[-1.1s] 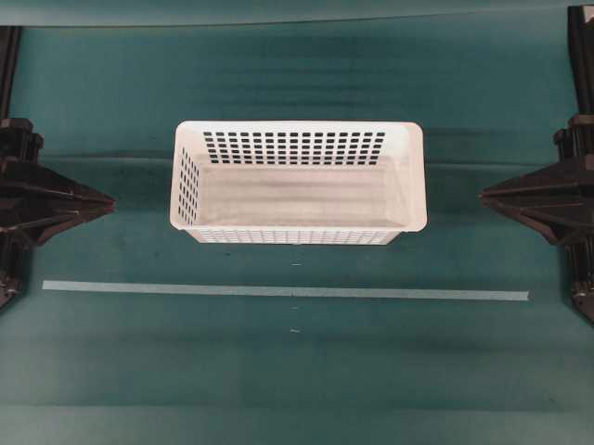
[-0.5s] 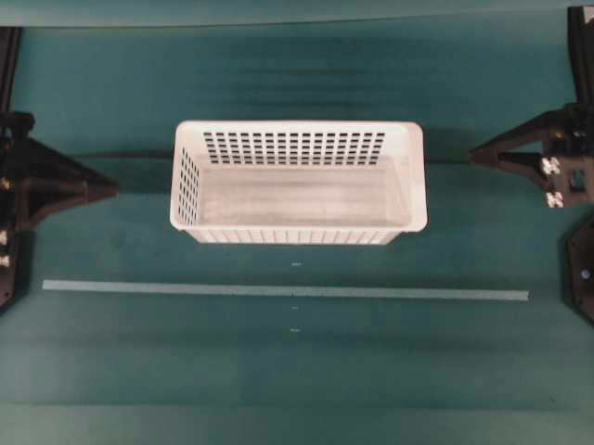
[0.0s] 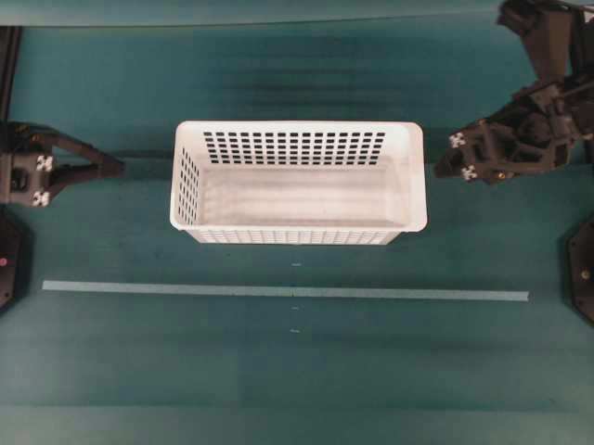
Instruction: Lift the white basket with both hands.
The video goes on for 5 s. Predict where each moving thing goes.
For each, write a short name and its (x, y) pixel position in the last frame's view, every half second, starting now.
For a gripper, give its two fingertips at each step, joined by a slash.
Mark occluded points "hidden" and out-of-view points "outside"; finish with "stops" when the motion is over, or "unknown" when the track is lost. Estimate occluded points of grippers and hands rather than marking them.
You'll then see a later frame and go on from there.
robot's left gripper: (126, 163)/(126, 163) (160, 158)/(160, 158) (171, 159)/(171, 159) (165, 159)/(178, 160) (153, 160)/(207, 164) (158, 177)/(211, 181) (166, 192)/(218, 191) (170, 193)/(221, 191) (182, 191)/(223, 189) (206, 188)/(210, 188) (202, 186)/(206, 186)
robot's right gripper: (436, 169)/(436, 169) (441, 154)/(441, 154) (435, 155)/(437, 155) (423, 158)/(439, 156) (381, 157)/(441, 158) (379, 174)/(437, 175) (369, 189)/(425, 191) (367, 188)/(421, 190) (372, 188)/(418, 191) (390, 191)/(400, 191) (393, 189)/(402, 190)

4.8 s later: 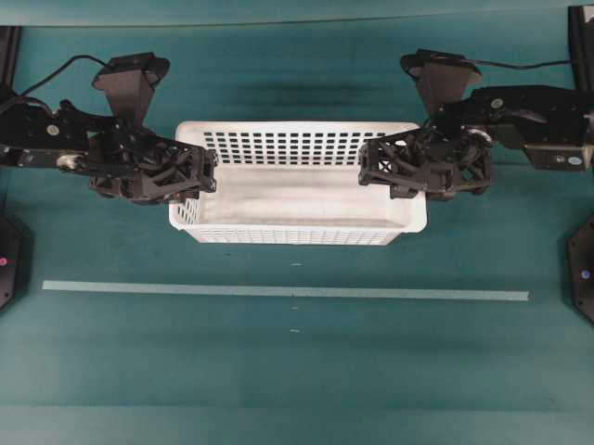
white perforated plastic basket: (298, 182) (299, 187) (300, 193) (299, 215) (299, 242) (298, 264) (296, 267) stops
robot's left gripper: (205, 188)/(209, 187) (198, 185)/(202, 184) (200, 195)/(204, 195) (202, 225)/(206, 225) (200, 253)/(204, 253) (199, 276)/(203, 276) (198, 280)/(202, 281) (196, 281)/(200, 282) (199, 284)/(203, 285) (187, 283)/(222, 292) (179, 281)/(231, 295)
robot's right gripper: (392, 192)/(401, 192) (391, 188)/(401, 188) (394, 200)/(403, 200) (395, 230)/(405, 230) (396, 261)/(406, 261) (395, 282)/(405, 282) (394, 285)/(403, 285) (391, 288)/(401, 287) (392, 288)/(402, 287) (384, 290)/(409, 288) (366, 289)/(425, 284)

